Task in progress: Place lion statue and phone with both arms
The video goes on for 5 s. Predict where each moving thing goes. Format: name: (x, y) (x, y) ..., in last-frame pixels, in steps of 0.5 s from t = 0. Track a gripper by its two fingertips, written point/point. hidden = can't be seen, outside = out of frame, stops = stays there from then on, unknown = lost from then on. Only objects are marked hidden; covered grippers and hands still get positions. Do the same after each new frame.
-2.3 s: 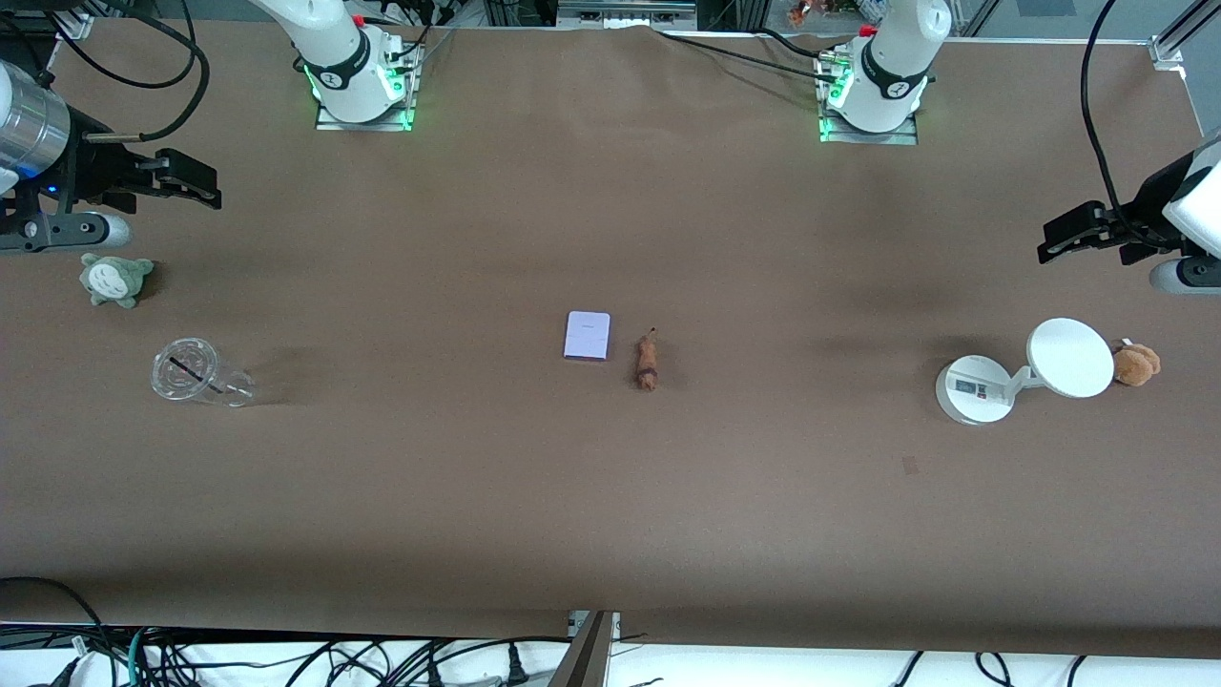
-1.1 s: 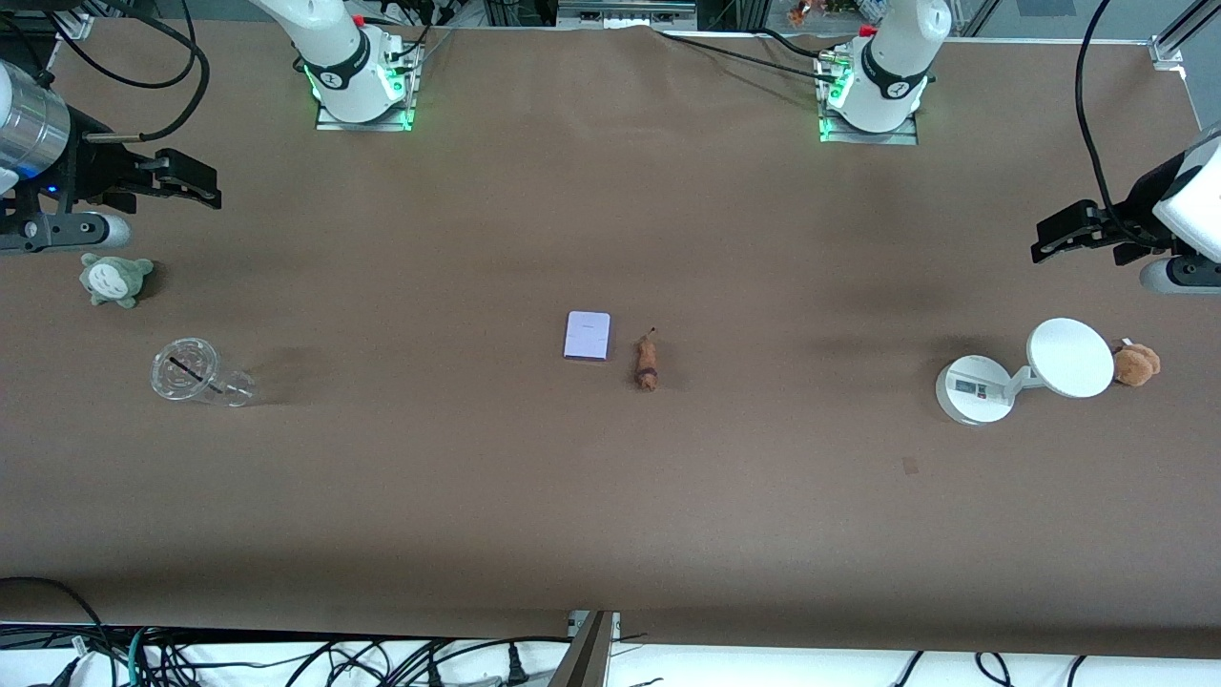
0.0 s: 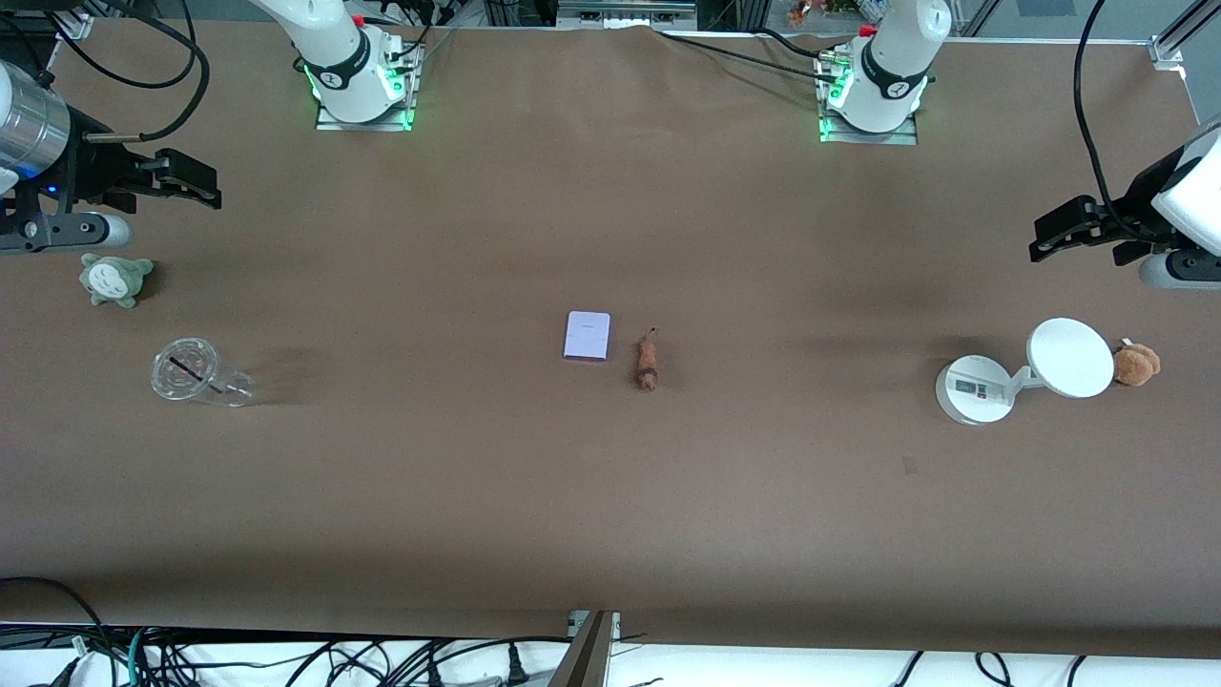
robot's left gripper: (1035, 254)/(1112, 256) (1036, 254)/(1114, 257) (1036, 254)/(1113, 257) (1032, 255)/(1109, 258) (1023, 260)/(1100, 264) (1006, 308)/(1081, 312) (985, 312)/(1059, 319) (952, 333)/(1019, 339) (934, 346)/(997, 352) (904, 358)/(965, 361) (736, 358)/(794, 352)
robot's right gripper: (138, 206)/(216, 202) (139, 207)/(217, 203) (145, 217)/(222, 213) (180, 263)/(252, 260) (286, 333)/(351, 330) (338, 373)/(397, 369) (344, 375)/(402, 372) (359, 371)/(416, 368) stops

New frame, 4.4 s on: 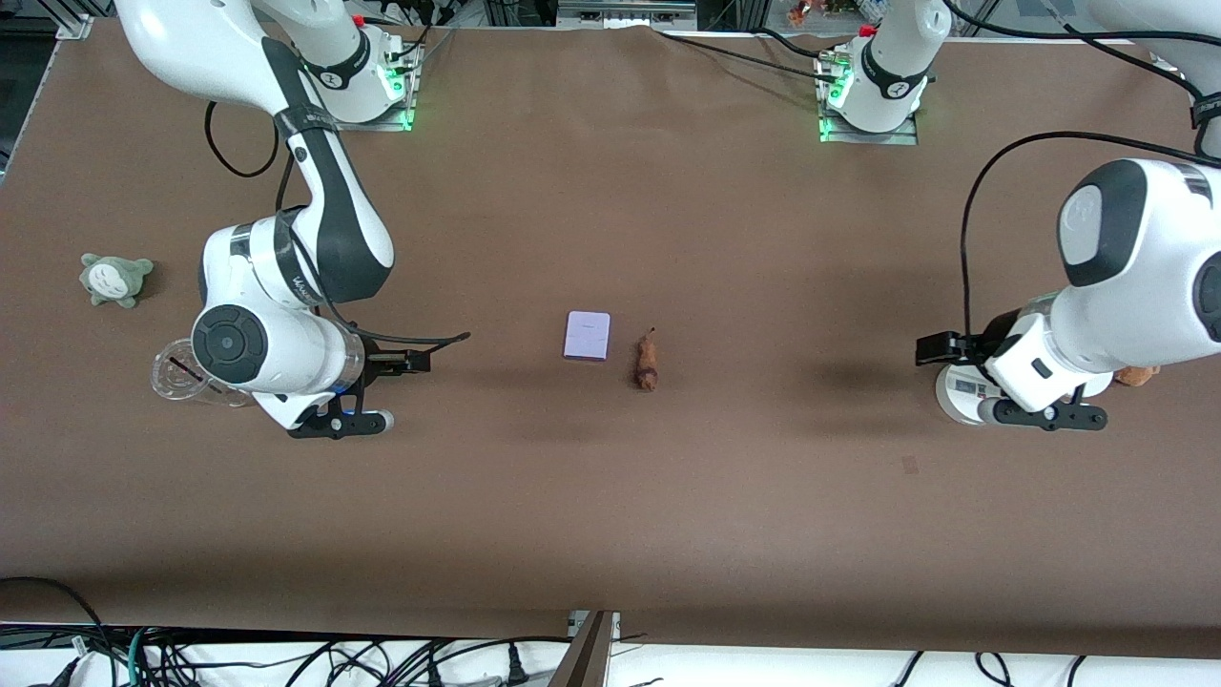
small brown lion statue: (647, 361) (647, 361) (647, 361) hidden hidden hidden hidden hidden (810, 401) (863, 405) (903, 407)
robot's left gripper: (918, 358)/(980, 363) (764, 356)/(823, 350) (646, 390)/(697, 382) (624, 395)/(673, 386) (610, 371)/(659, 363) (616, 367)/(664, 359) (637, 370)/(656, 368) (685, 395)/(705, 396) (836, 426)/(857, 428) (913, 426)/(933, 427) (890, 416)/(910, 417)
robot's right gripper: (362, 370)/(419, 367) (361, 370)/(417, 367) (368, 374)/(424, 372) (408, 362)/(463, 365) (418, 358)/(472, 364) (424, 356)/(478, 362) (435, 355)/(489, 360) (466, 348)/(519, 354) (528, 336)/(580, 341) (559, 323)/(608, 327) (565, 322)/(613, 328)

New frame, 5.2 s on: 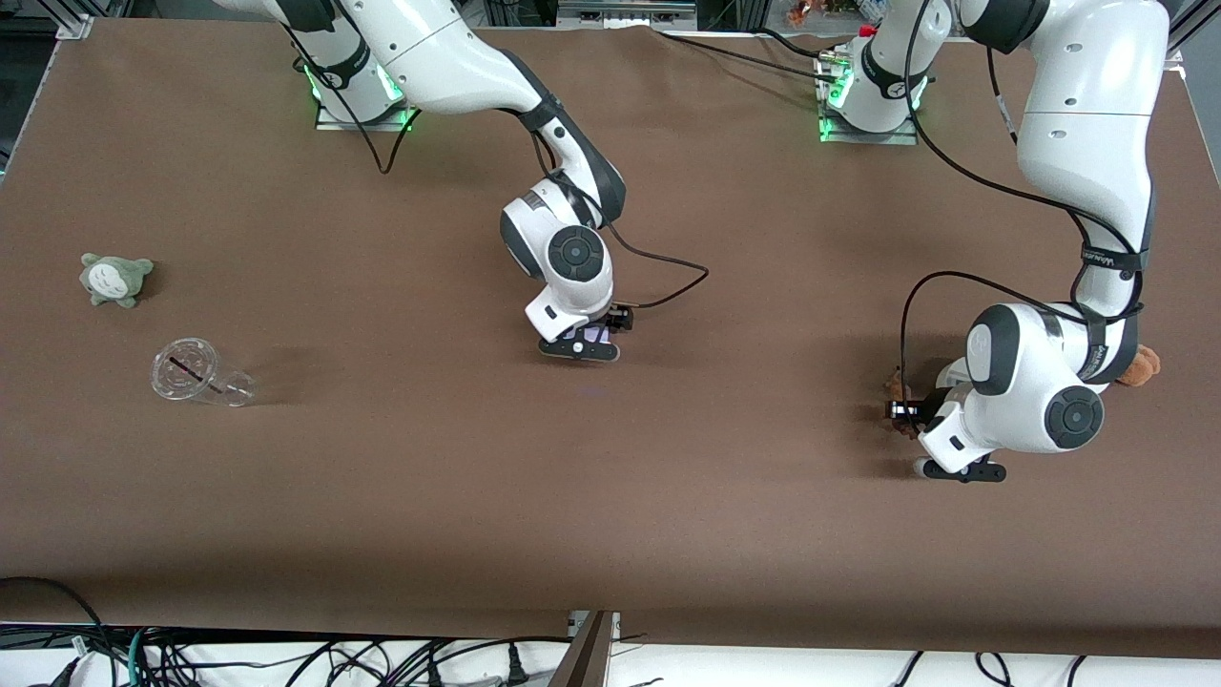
lavender folded phone: (588, 336) (587, 336) (571, 353) (475, 403) (387, 417) (360, 414) (333, 410) (309, 406) stops
robot's left gripper: (888, 410)/(907, 412) (885, 400)/(904, 401) (880, 395)/(908, 396) (880, 397)/(929, 399) (889, 393)/(942, 395) (961, 317)/(1024, 321) (1030, 242)/(1101, 244) (1028, 232)/(1099, 235) (1016, 232)/(1090, 233) (1040, 228)/(1118, 226) (1053, 245)/(1135, 242)
robot's right gripper: (565, 323)/(612, 328) (567, 324)/(608, 329) (553, 345)/(595, 350) (452, 386)/(497, 386) (353, 407)/(398, 404) (298, 405)/(342, 407) (291, 399)/(334, 402) (287, 394)/(331, 396) (283, 394)/(331, 396) (265, 405)/(320, 405) (201, 337)/(267, 334)

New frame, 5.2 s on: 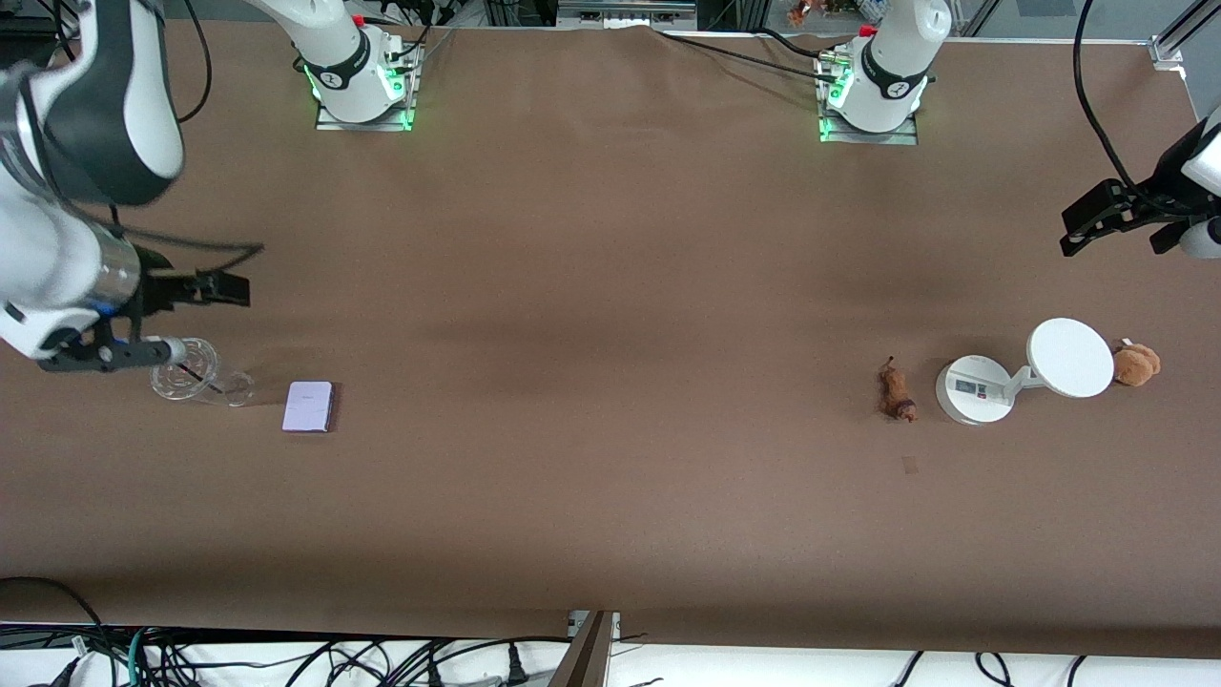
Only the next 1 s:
robot's left gripper: (1067, 249)/(1149, 246) (1082, 251)/(1165, 246) (1097, 258)/(1181, 253)
robot's right gripper: (174, 303)/(244, 299) (146, 224)/(226, 213) (103, 184)/(184, 177)

